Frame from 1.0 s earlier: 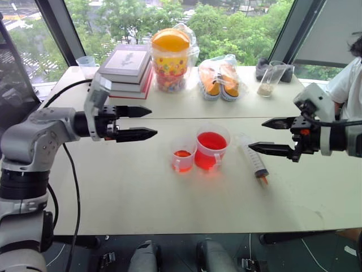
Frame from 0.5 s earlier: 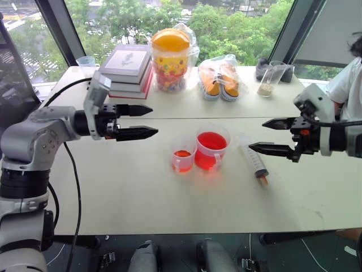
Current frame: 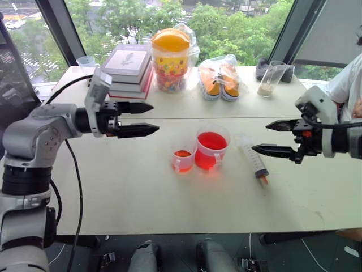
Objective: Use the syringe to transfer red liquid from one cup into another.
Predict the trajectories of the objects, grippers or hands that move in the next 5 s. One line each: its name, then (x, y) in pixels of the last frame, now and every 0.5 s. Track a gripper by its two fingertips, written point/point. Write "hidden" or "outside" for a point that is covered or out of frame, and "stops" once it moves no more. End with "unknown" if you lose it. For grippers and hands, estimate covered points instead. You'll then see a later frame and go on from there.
clear plastic syringe: (253, 157) (253, 157) (253, 157) (254, 157) (251, 68) (233, 78) (221, 103) (213, 118) (211, 118) (215, 117) (216, 116)
left gripper: (154, 108)/(159, 128) (165, 110)/(169, 131) (167, 112)/(171, 133) (166, 113)/(171, 134) (166, 106)/(170, 126) (183, 101)/(187, 121) (202, 95)/(204, 117) (215, 94)/(221, 116) (222, 99)/(224, 102) (226, 94)/(228, 97) (226, 91)/(228, 94)
right gripper: (265, 127)/(251, 148) (256, 134)/(250, 137) (242, 151)/(238, 156) (243, 150)/(240, 155) (249, 65)/(239, 68) (234, 74)/(222, 79) (223, 97)/(210, 105) (215, 112)/(202, 121) (214, 114)/(200, 121) (218, 114)/(203, 121) (219, 116)/(204, 123)

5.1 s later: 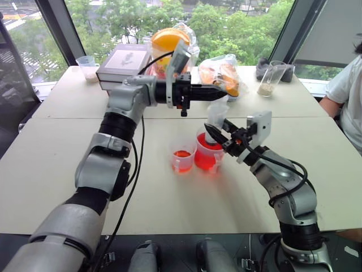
clear plastic syringe: (217, 116) (218, 112) (209, 84) (195, 88) (186, 117) (186, 118) (183, 120) (182, 119) (196, 120) (223, 125) (250, 129)
left gripper: (226, 90)/(228, 94) (212, 87)/(214, 96) (179, 82)/(183, 94) (167, 72)/(171, 83) (175, 64)/(179, 76) (190, 77)/(192, 89) (189, 85)/(191, 88) (185, 86)/(187, 91) (181, 89)/(184, 99) (174, 99)/(178, 112) (166, 110)/(171, 126)
right gripper: (219, 116)/(204, 124) (220, 111)/(206, 118) (211, 87)/(194, 95) (197, 92)/(181, 99) (188, 116)/(175, 124) (189, 117)/(176, 124) (185, 117)/(171, 125) (185, 114)/(171, 122) (198, 114)/(185, 121) (222, 117)/(212, 123) (247, 120)/(239, 124)

